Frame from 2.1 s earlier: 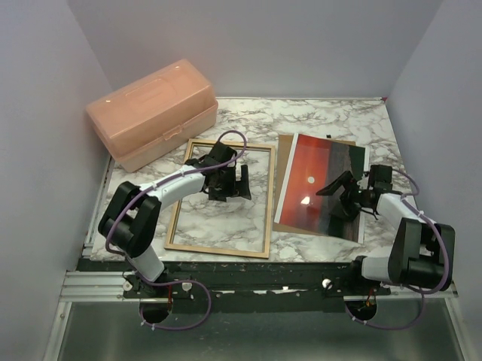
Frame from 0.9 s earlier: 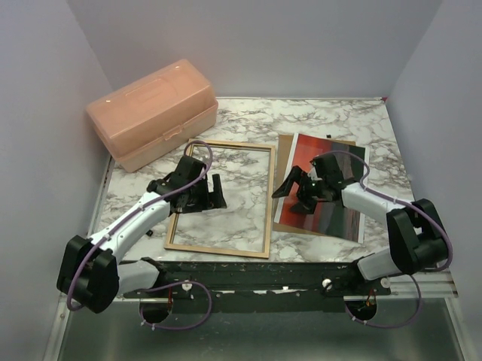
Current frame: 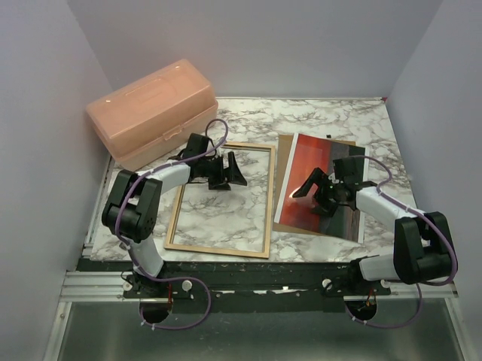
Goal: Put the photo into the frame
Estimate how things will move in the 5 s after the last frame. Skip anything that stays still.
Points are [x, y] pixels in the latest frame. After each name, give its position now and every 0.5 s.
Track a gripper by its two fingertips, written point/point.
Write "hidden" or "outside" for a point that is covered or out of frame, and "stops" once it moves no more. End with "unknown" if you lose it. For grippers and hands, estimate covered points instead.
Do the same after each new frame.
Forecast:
clear plastic pane: [283, 185] [280, 183] [273, 180] [245, 171] [239, 169] [241, 168] [250, 167] [256, 165] [256, 164] [265, 162] [279, 160]
robot's left gripper: [231, 187]/[246, 182] [243, 179]/[249, 176] [243, 178]/[243, 178] [220, 173]/[220, 172] [207, 181]/[207, 181] [210, 184]/[210, 184] [211, 182]/[212, 182] [212, 184]/[212, 184] [208, 181]/[208, 181] [208, 181]/[211, 180] [197, 193]/[214, 185]
robot's right gripper: [294, 196]/[311, 210] [292, 195]/[308, 210] [293, 190]/[309, 203] [295, 179]/[310, 190] [289, 181]/[296, 189] [287, 175]/[287, 183] [295, 172]/[289, 174] [296, 174]/[293, 175] [296, 174]/[292, 175] [294, 176]/[294, 176] [298, 164]/[298, 164]

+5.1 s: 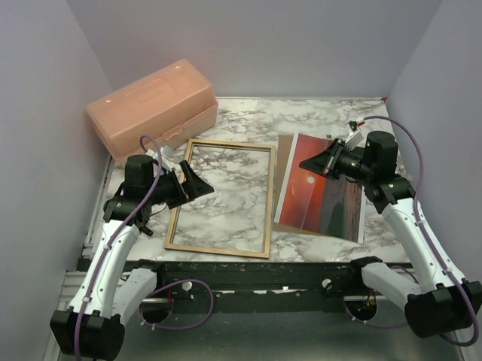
wooden picture frame: [224, 196] [224, 196] [224, 196] [225, 195] [225, 194] [246, 187] [256, 193] [256, 193] [256, 193] [255, 194] [258, 197]
clear plastic pane: [282, 159] [321, 159] [345, 159] [359, 160] [359, 160] [359, 159] [359, 160] [356, 160] [350, 162] [347, 159] [344, 151]
robot's left gripper: [195, 196]/[213, 188] [217, 212]/[240, 209] [255, 215]/[277, 218] [263, 224]/[271, 226] [266, 220]/[271, 221] [288, 212]/[293, 212] [296, 218]/[321, 218] [248, 198]/[269, 192] [195, 196]/[218, 192] [197, 213]/[208, 212] [207, 221]/[210, 221]
robot's right gripper: [302, 164]/[302, 164] [330, 157]/[330, 157] [358, 156]/[359, 156] [372, 157]/[372, 157] [372, 157]/[372, 157] [374, 155]/[375, 155] [374, 156]/[374, 156] [367, 156]/[367, 156] [356, 155]/[356, 155] [345, 154]/[345, 154] [337, 153]/[337, 153]

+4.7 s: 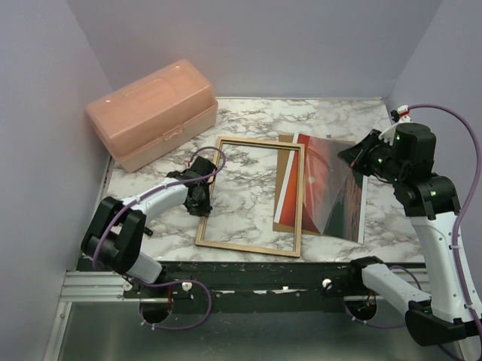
wooden picture frame: [255, 194] [261, 199] [267, 205] [271, 203] [275, 206] stops
clear plastic pane: [346, 156] [343, 147] [331, 135] [325, 141] [318, 148] [308, 158] [294, 169] [283, 176] [280, 181] [278, 186] [277, 189]
robot's left gripper: [203, 215]/[207, 214] [212, 224]/[215, 224] [217, 230]/[220, 230] [223, 229]/[225, 229] [224, 232]/[236, 232] [225, 222]/[246, 220] [211, 224]/[228, 219] [210, 226]/[224, 223] [215, 224]/[226, 221] [221, 223]/[229, 222] [223, 222]/[229, 222]
robot's right gripper: [340, 153]/[340, 153] [334, 150]/[334, 150] [333, 139]/[333, 139] [327, 148]/[327, 148] [322, 153]/[322, 153] [312, 161]/[312, 161] [301, 164]/[301, 164] [295, 166]/[295, 166] [298, 171]/[298, 171] stops

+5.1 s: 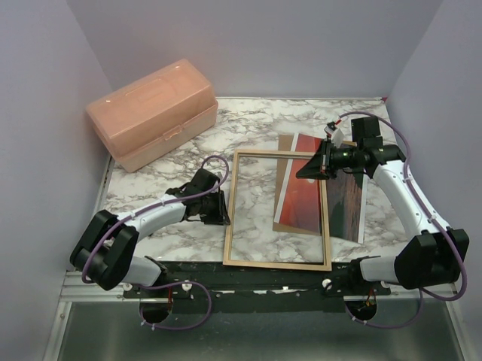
clear plastic pane: [277, 190] [277, 191] [276, 194] [276, 195] [276, 197] [276, 197] [276, 198] [276, 199] [276, 200] stops
robot's right gripper: [298, 175]/[298, 175] [299, 174]/[299, 174] [298, 178]/[298, 178] [297, 179]/[297, 179] [295, 180]/[295, 180] [295, 181]/[295, 181] [294, 182]/[294, 182] [295, 183]/[295, 184] [297, 185]/[297, 185] [298, 187]/[298, 187] [301, 190]/[301, 190]

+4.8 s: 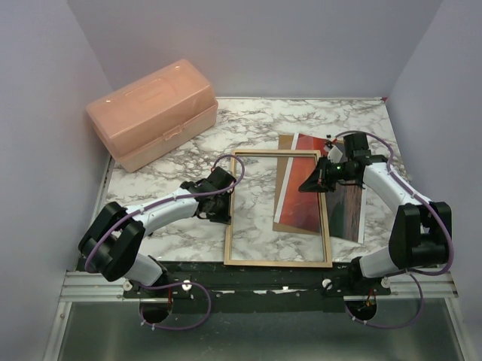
robot's right gripper: [300, 189]/[300, 189] [302, 190]/[302, 190] [303, 192]/[305, 193] [297, 189]/[300, 191] [293, 191]/[300, 195] [289, 192]/[302, 198] [285, 195]/[299, 200] [285, 186]/[292, 189] [284, 180]/[285, 181] [282, 179]/[283, 180] [281, 175]/[285, 178]

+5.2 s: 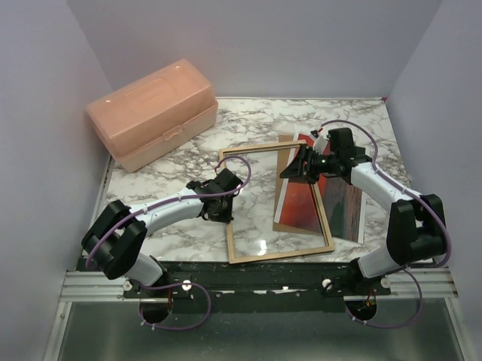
robot's right gripper: [280, 176]/[288, 180] [281, 175]/[294, 180] [281, 175]/[298, 180] [286, 175]/[307, 179] [291, 175]/[313, 179] [290, 177]/[312, 181] [289, 177]/[311, 181] [286, 168]/[306, 173] [292, 167]/[307, 174] [289, 171]/[299, 177] [294, 176]/[294, 176]

